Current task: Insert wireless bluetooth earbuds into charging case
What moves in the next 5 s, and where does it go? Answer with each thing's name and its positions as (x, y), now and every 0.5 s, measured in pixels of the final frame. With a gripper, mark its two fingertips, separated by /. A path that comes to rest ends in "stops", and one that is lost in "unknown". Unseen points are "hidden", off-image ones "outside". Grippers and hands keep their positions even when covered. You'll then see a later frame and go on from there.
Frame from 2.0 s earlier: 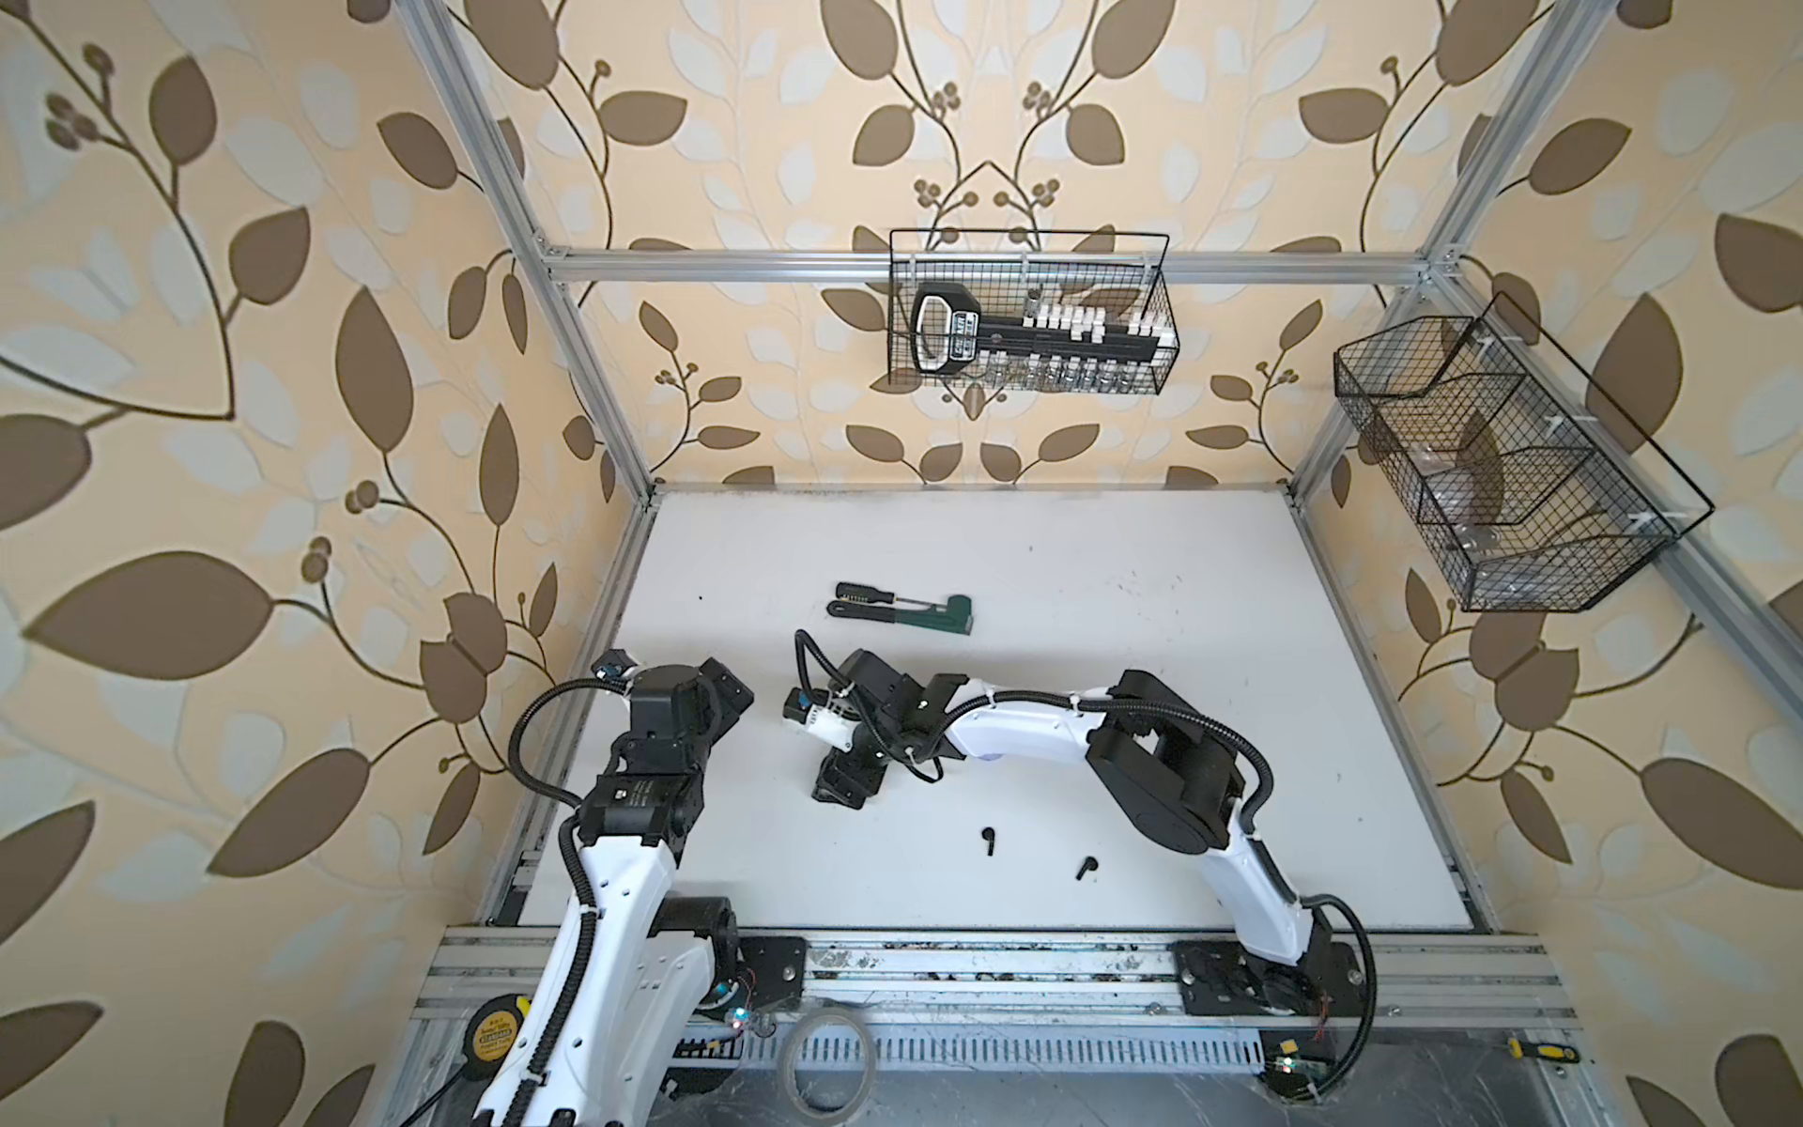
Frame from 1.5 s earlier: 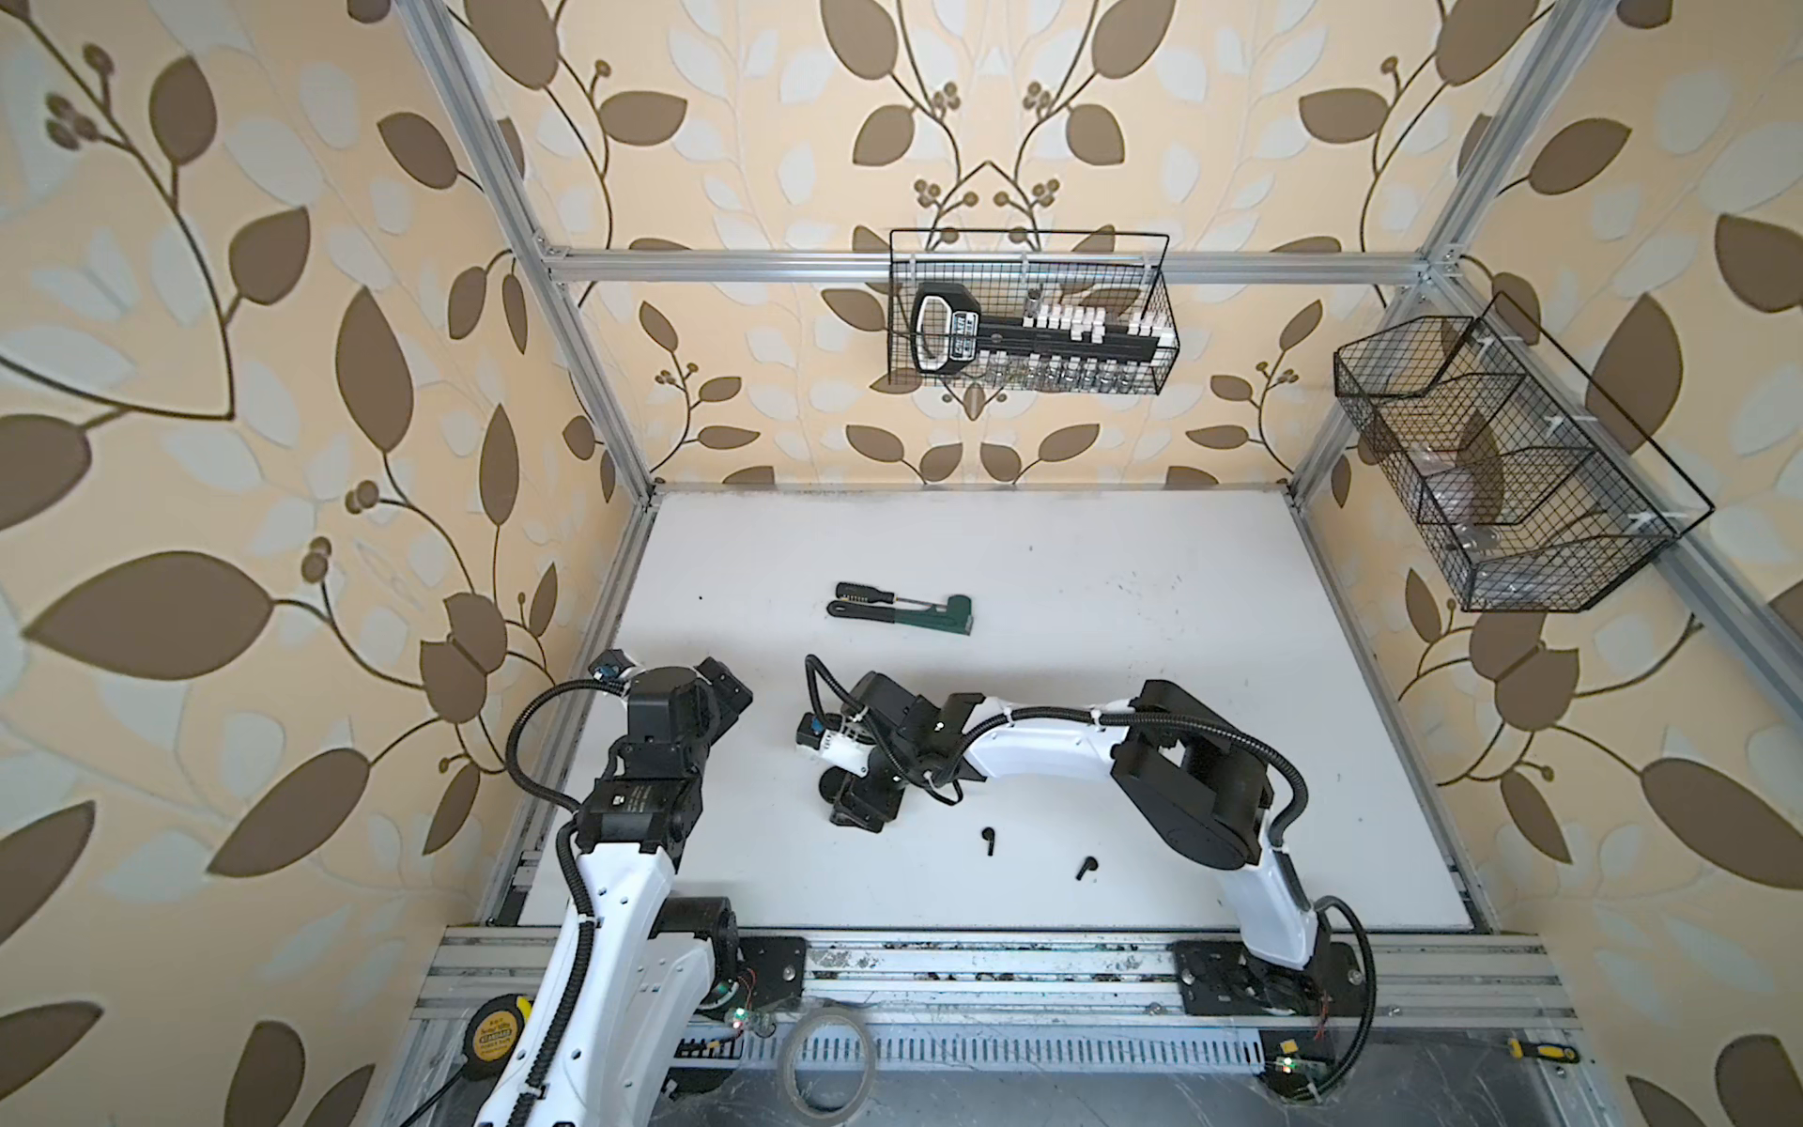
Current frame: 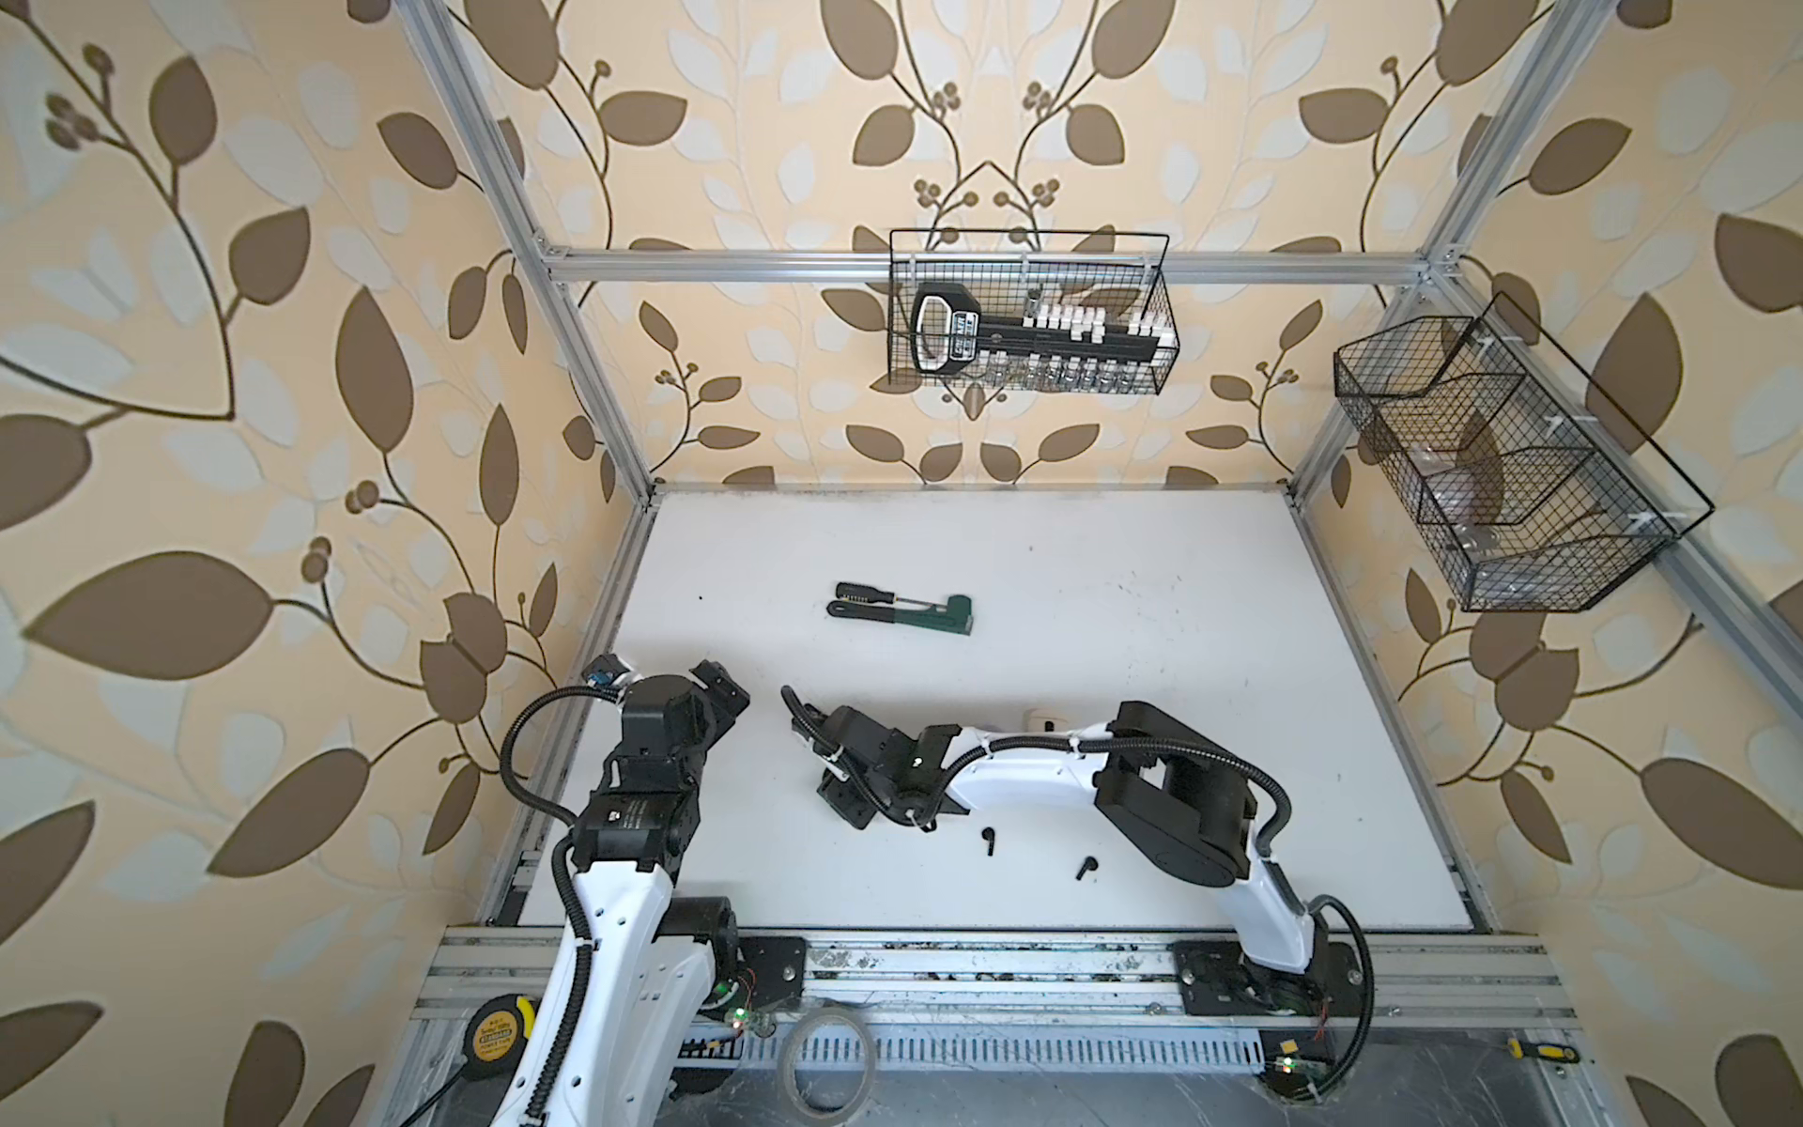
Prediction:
black round charging case: (837, 783) (900, 739) (970, 716) (989, 731) (987, 742) (984, 745) (979, 747) (975, 749) (970, 753) (967, 761) (972, 769)
robot's left gripper: (661, 724)/(718, 669) (724, 692)/(775, 653) (822, 658)/(860, 655) (911, 688)/(937, 715) (951, 729)/(966, 757) (967, 747)/(976, 767) (973, 748)/(980, 764) (976, 747)/(983, 762) (976, 739)/(983, 752) (969, 763)/(975, 780) (973, 773)/(977, 789)
robot's right gripper: (827, 793)/(850, 764) (891, 760)/(913, 732) (970, 720)/(993, 687) (973, 752)/(991, 717) (972, 759)/(990, 722) (970, 761)/(987, 724) (964, 765)/(981, 729) (961, 763)/(977, 727) (964, 774)/(989, 723) (988, 768)/(1023, 712) (973, 774)/(1003, 723)

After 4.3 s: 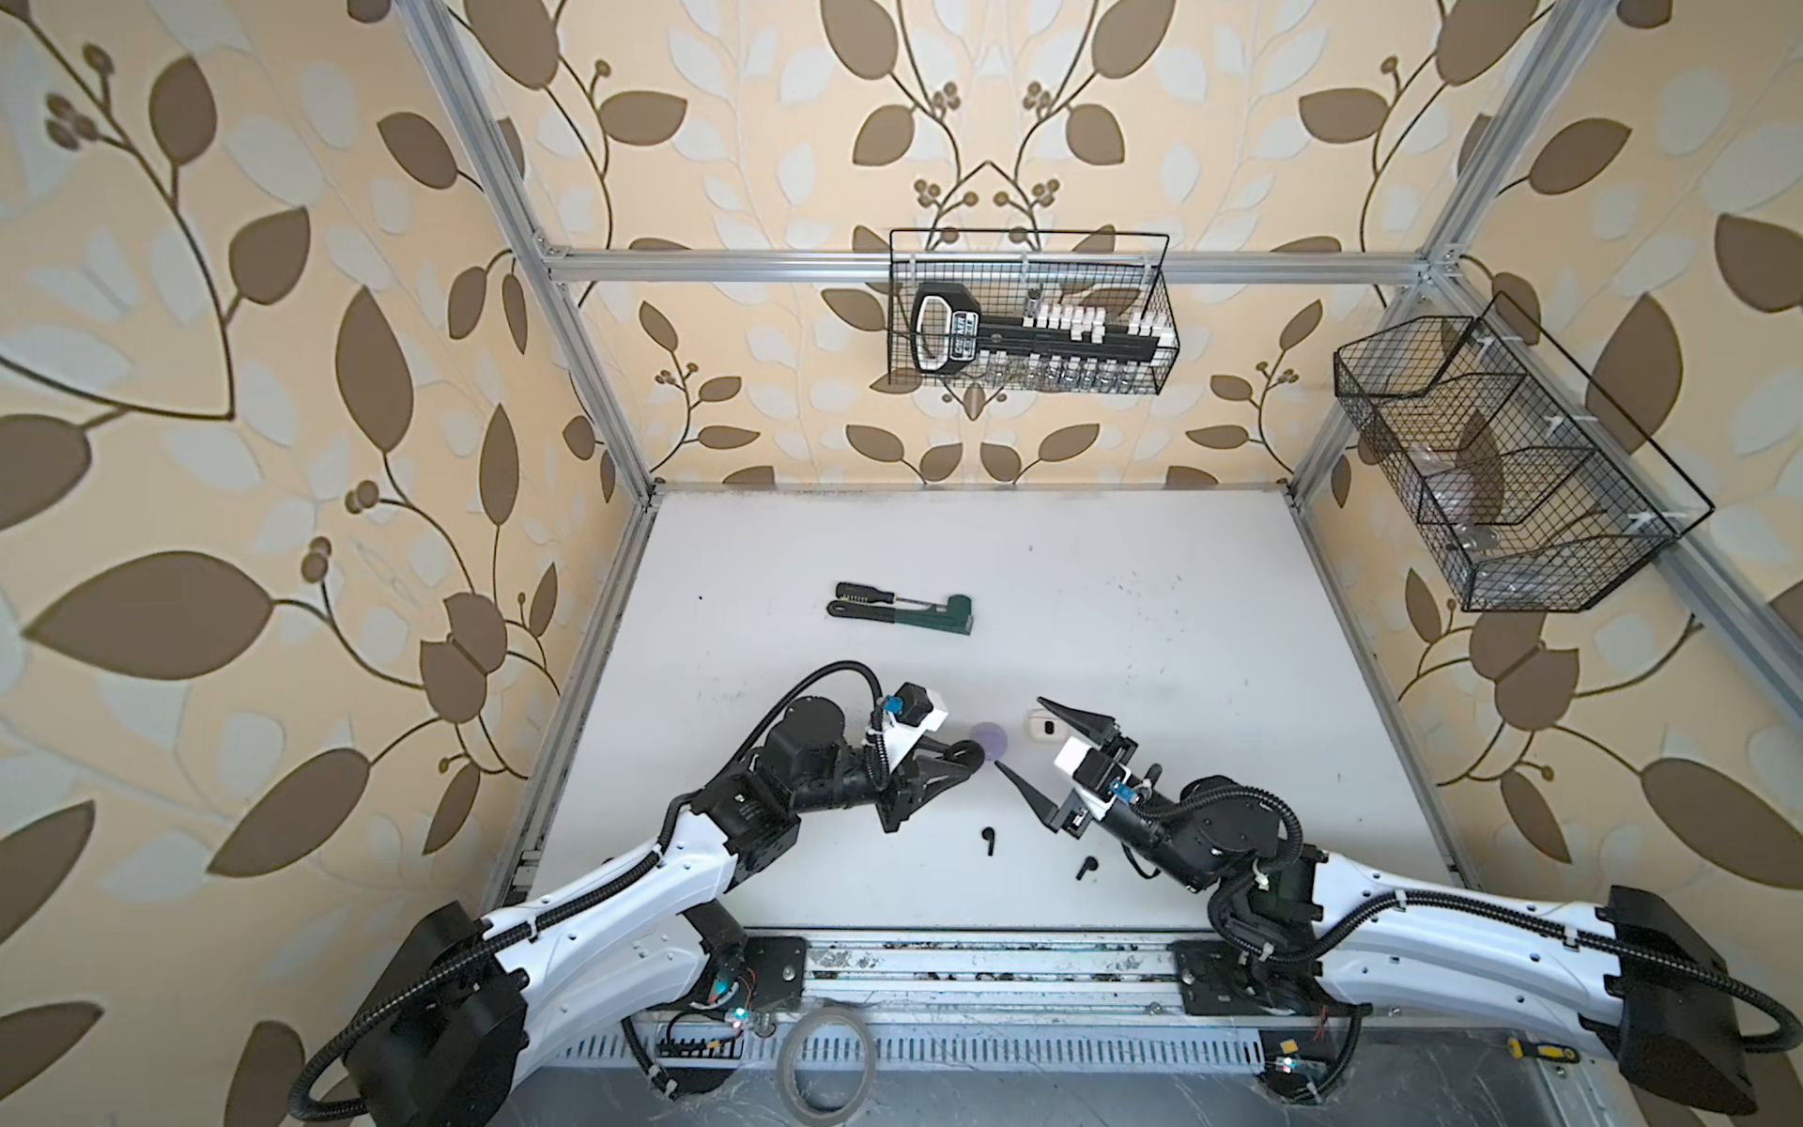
robot's right gripper: (997, 764)/(1035, 705) (978, 779)/(1009, 725) (985, 741)/(1021, 698) (1021, 667)/(1075, 649) (1053, 694)/(1102, 692) (1050, 791)/(1098, 789) (1076, 839)/(1122, 840) (1082, 865)/(1119, 866) (1086, 866)/(1110, 866) (1097, 866)/(1108, 867) (1096, 846)/(1106, 848)

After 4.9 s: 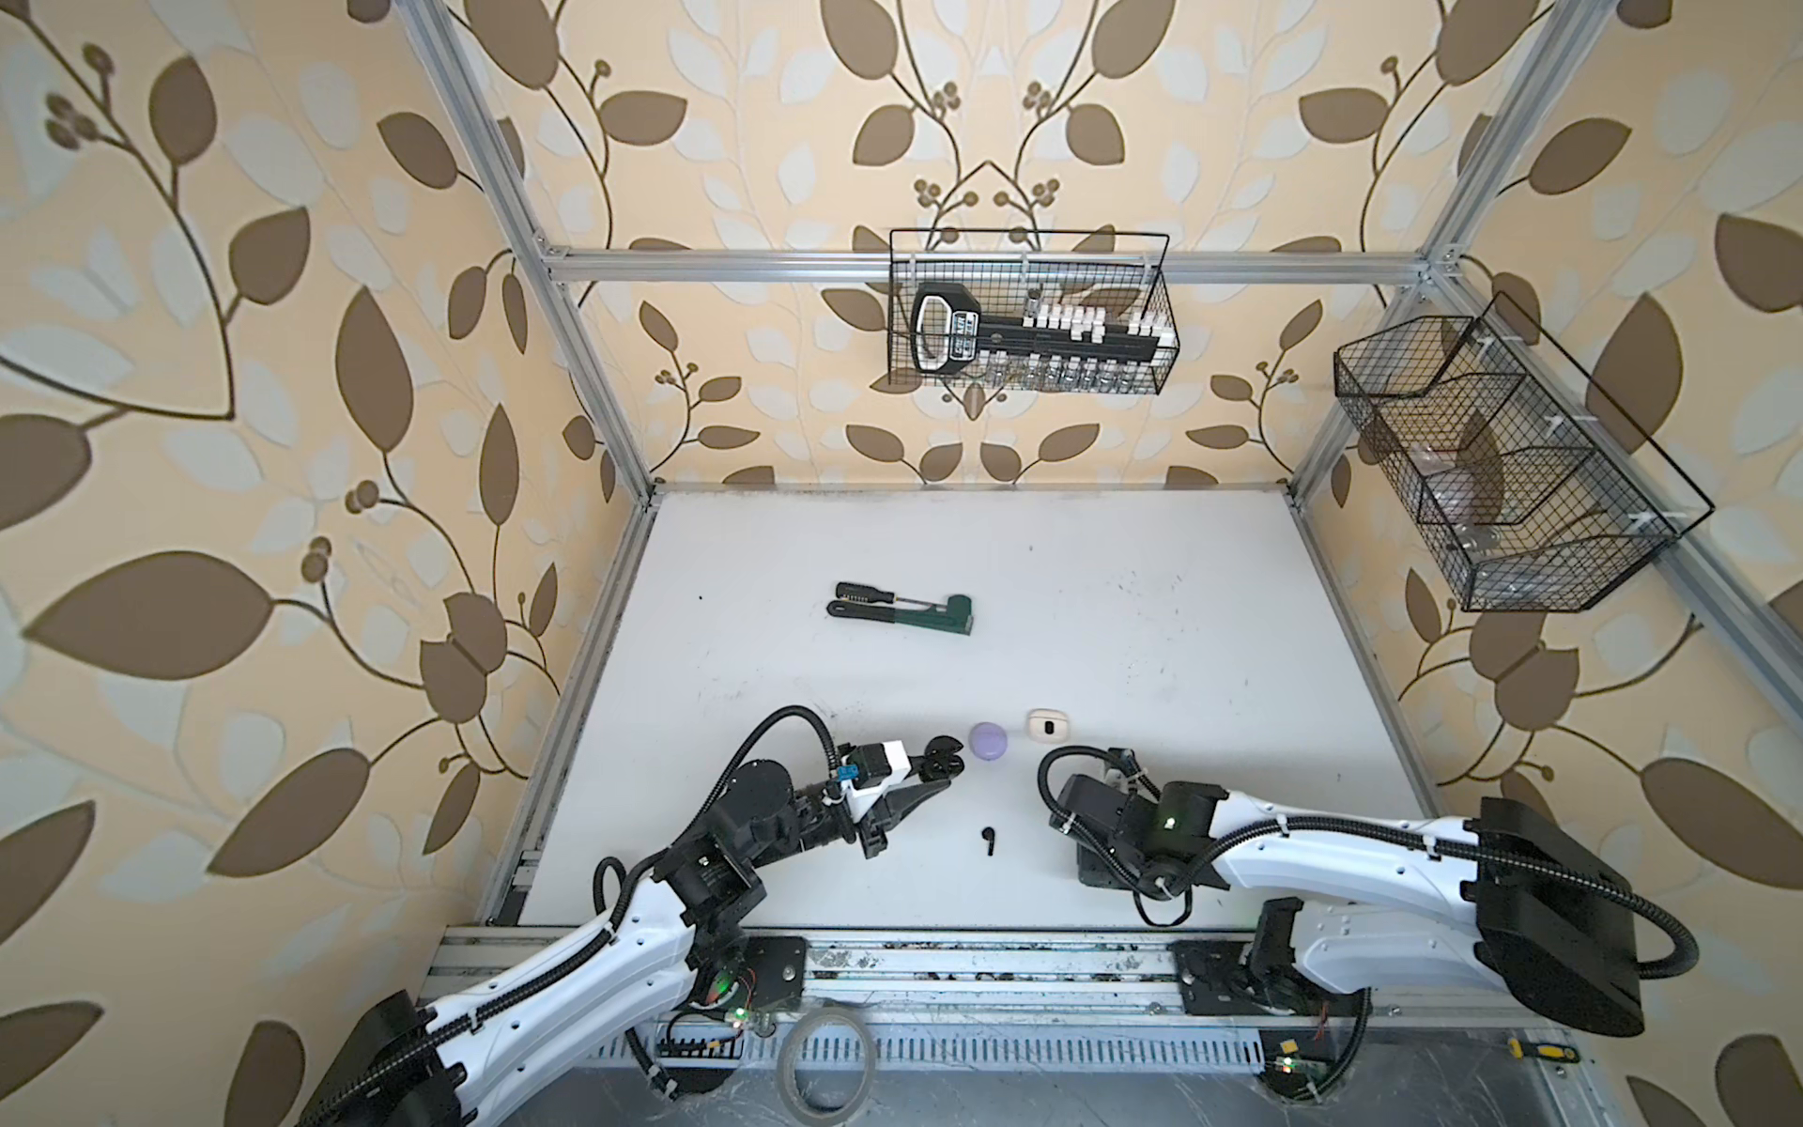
black round charging case: (941, 758) (965, 762) stops
robot's left gripper: (941, 762)/(948, 780) (961, 763)/(967, 781) (983, 775)/(989, 793) (988, 763)/(995, 781) (987, 758)/(993, 775) (984, 755)/(992, 771) (982, 752)/(989, 769) (982, 751)/(989, 768) (987, 763)/(993, 781) stops
robot's right gripper: (1098, 860)/(1109, 861) (1077, 771)/(1088, 774) (1044, 743)/(1052, 745) (1017, 744)/(1025, 744) (1006, 739)/(1013, 740) (997, 739)/(1004, 739) (980, 742)/(1010, 743) (1014, 737)/(1054, 734) (1009, 747)/(1032, 744) (1008, 757)/(1027, 753) (1001, 745)/(1025, 739)

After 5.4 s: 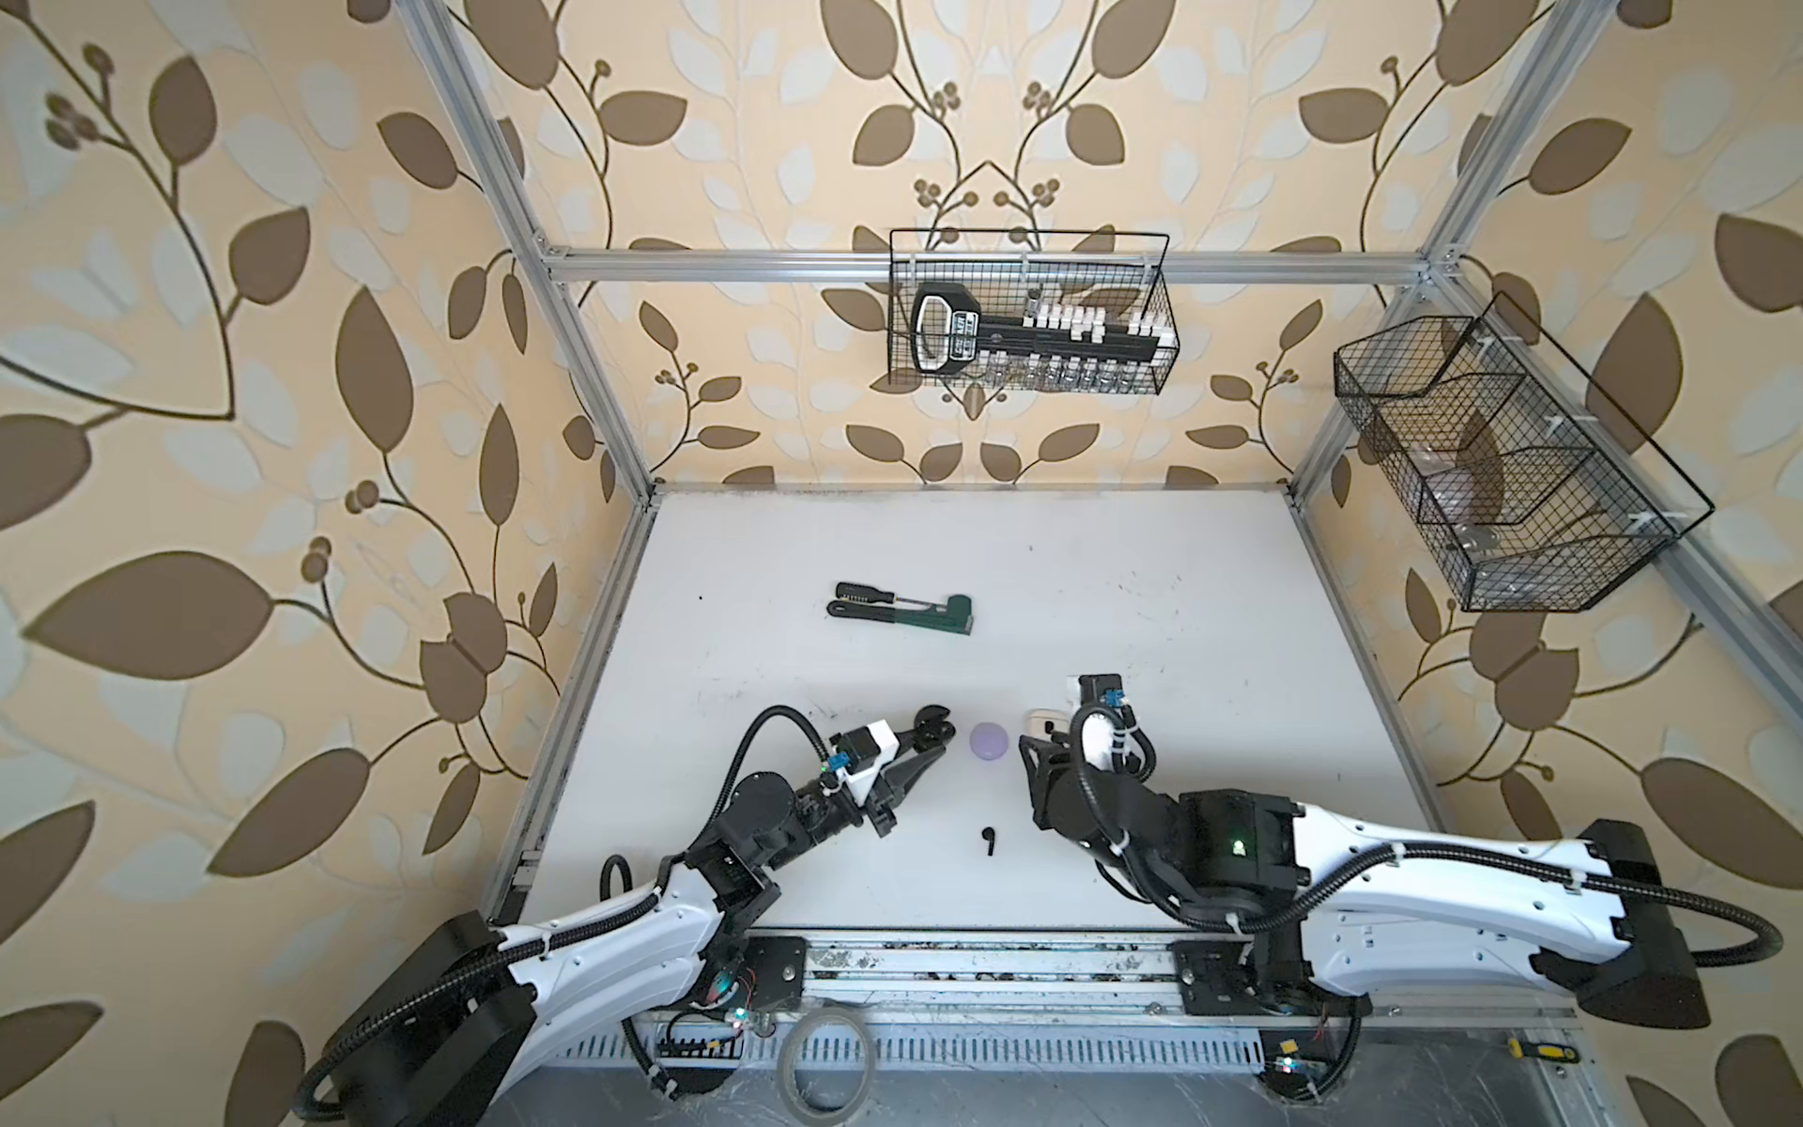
black round charging case: (930, 730) (899, 704) (893, 702) (891, 699) (890, 699) (900, 707) (937, 723) (975, 730) (995, 741) stops
robot's left gripper: (930, 729)/(940, 745) (898, 708)/(909, 721) (892, 705)/(903, 717) (889, 705)/(901, 717) (889, 705)/(901, 717) (896, 713)/(907, 726) (943, 732)/(952, 745) (974, 734)/(983, 748) (995, 747)/(1002, 762) stops
robot's right gripper: (1022, 743)/(1051, 740) (982, 796)/(1014, 789) (970, 826)/(996, 819) (977, 835)/(998, 829) (979, 838)/(993, 834) (983, 833)/(993, 830) (1002, 778)/(1014, 777) (1031, 735)/(1043, 734) (1016, 711)/(1027, 710) (1001, 717)/(1012, 715) (996, 719)/(1007, 717)

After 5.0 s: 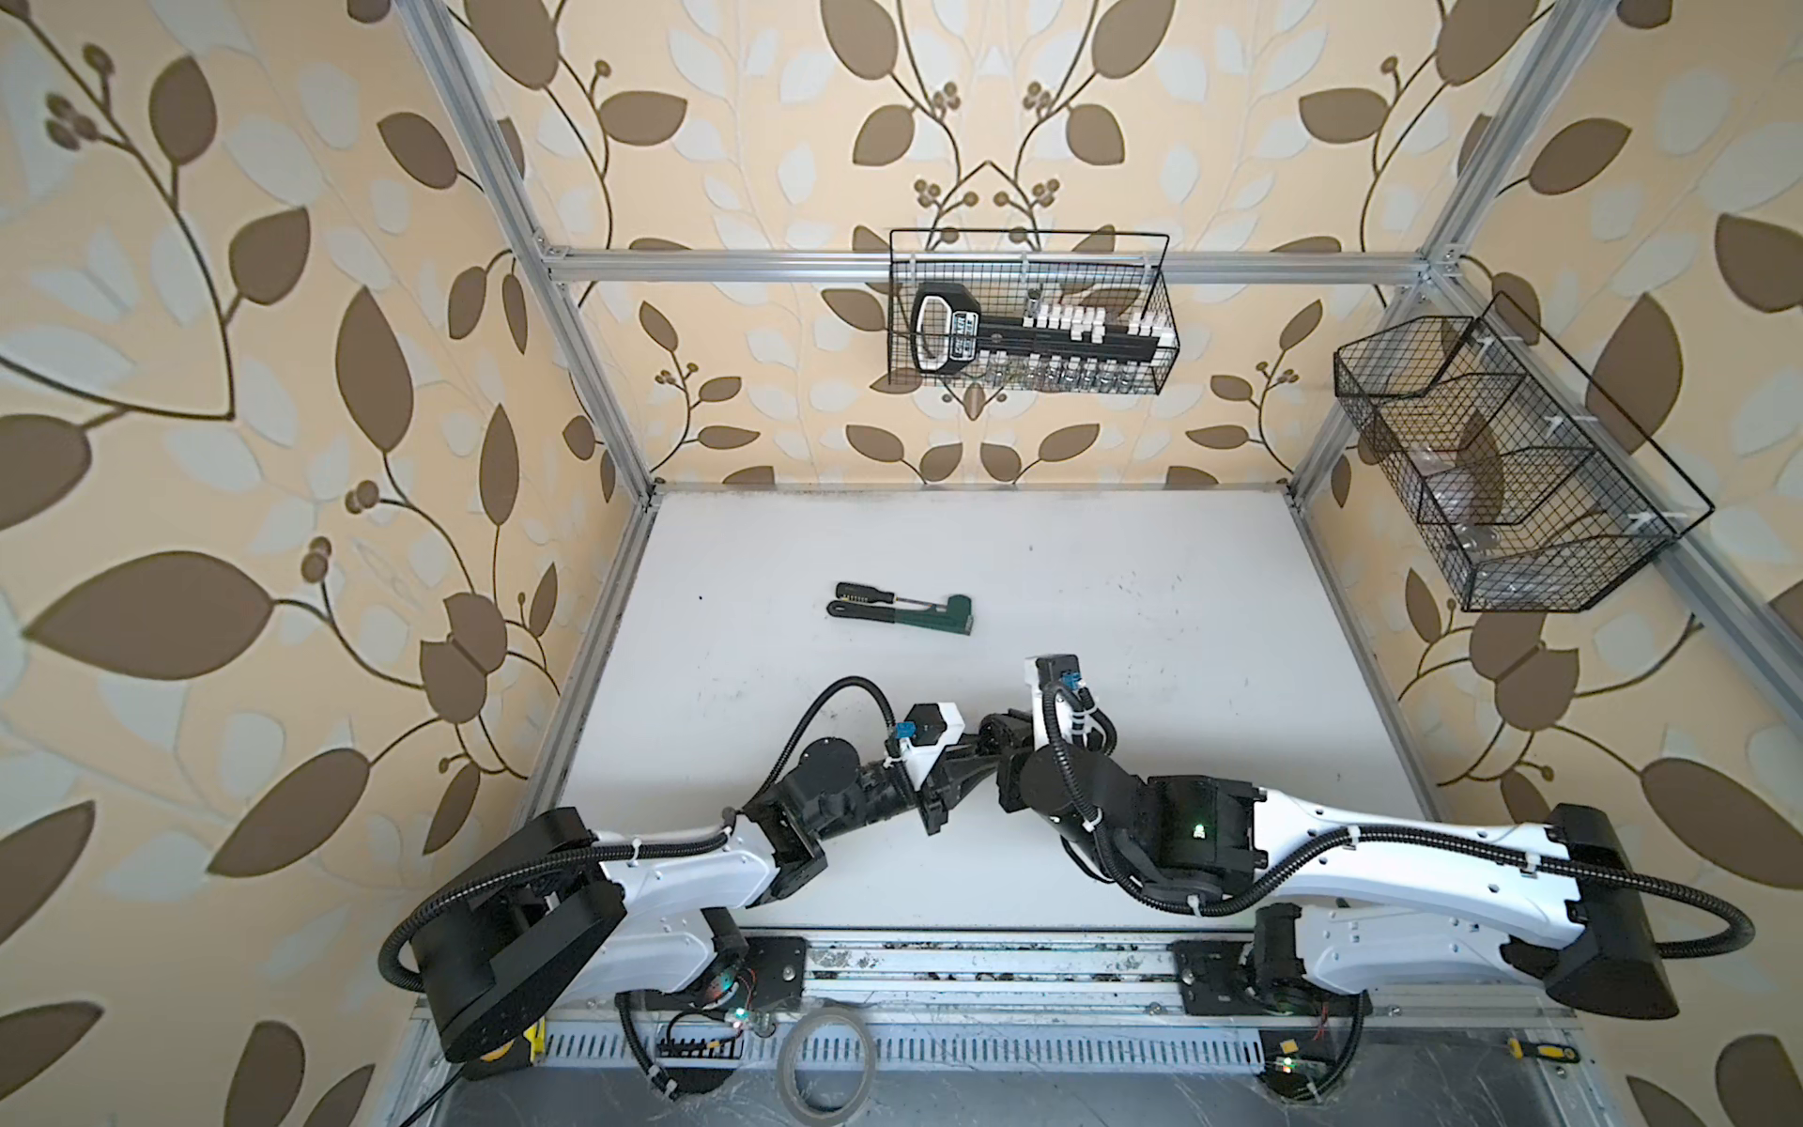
black round charging case: (997, 735) (997, 742) (997, 745) (997, 750) (996, 753) (995, 756) (995, 760) (1000, 777) (1000, 789) (997, 814) (955, 758)
robot's left gripper: (996, 742)/(1004, 758) (995, 748)/(1002, 764) (993, 750)/(1001, 766) (1000, 757)/(1005, 774) (1000, 766)/(1005, 785) (998, 770)/(1002, 788) (993, 762)/(999, 780) (1000, 786)/(1003, 805) (1001, 794)/(1003, 814) (1001, 809)/(1003, 829) (952, 763)/(963, 771)
robot's right gripper: (996, 719)/(1007, 717) (990, 731)/(1001, 729) (981, 740)/(1000, 733) (991, 739)/(1018, 729) (1011, 740)/(1031, 732) (1005, 744)/(1025, 736) (1004, 754)/(1025, 746) (1046, 719)/(1065, 715) (1004, 760)/(1020, 752) (1007, 787)/(1019, 773) (1109, 659)/(1187, 671)

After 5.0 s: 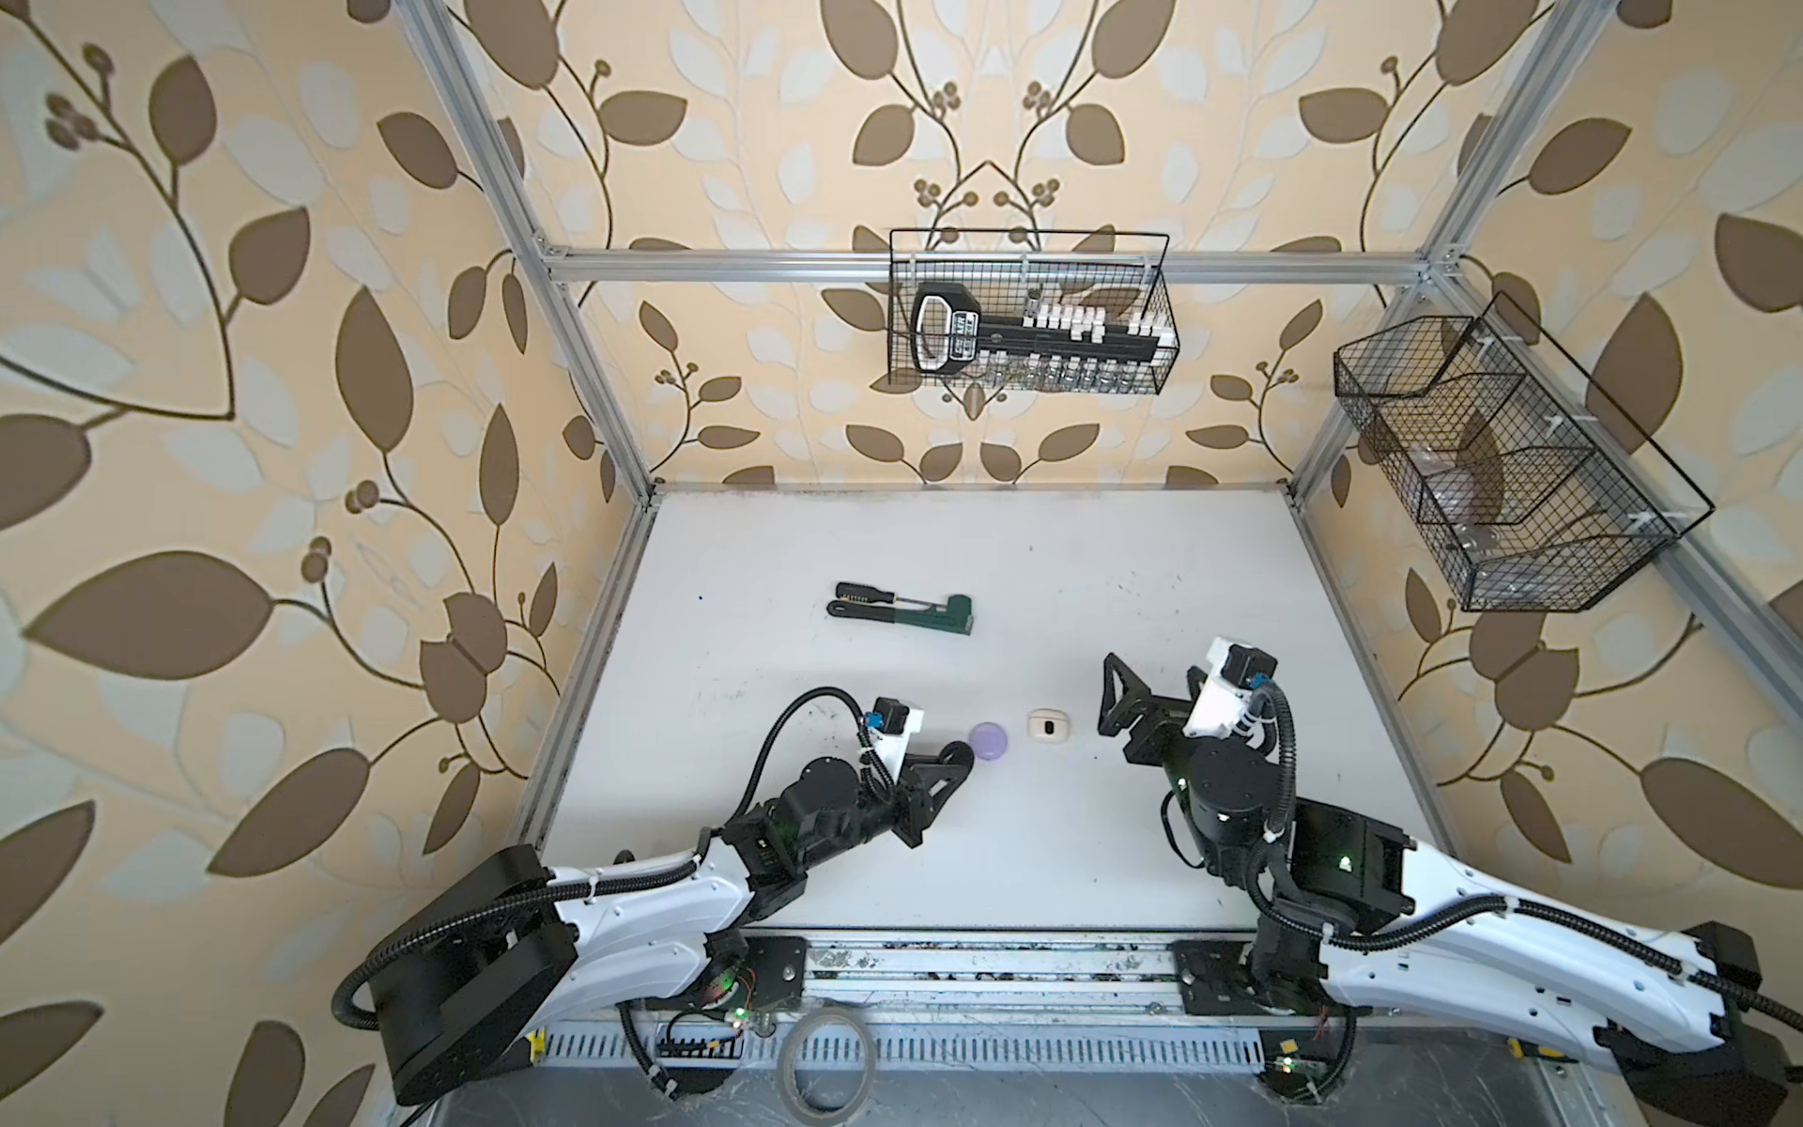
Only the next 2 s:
black round charging case: (955, 758) (924, 755) (904, 747) stops
robot's left gripper: (952, 763)/(963, 771) (921, 763)/(933, 763) (874, 742)/(932, 724) (687, 659)/(760, 627) (689, 684)/(757, 667)
robot's right gripper: (1109, 659)/(1187, 671) (1209, 654)/(1290, 675) (1204, 665)/(1281, 680) (1189, 657)/(1262, 666) (1187, 656)/(1260, 665)

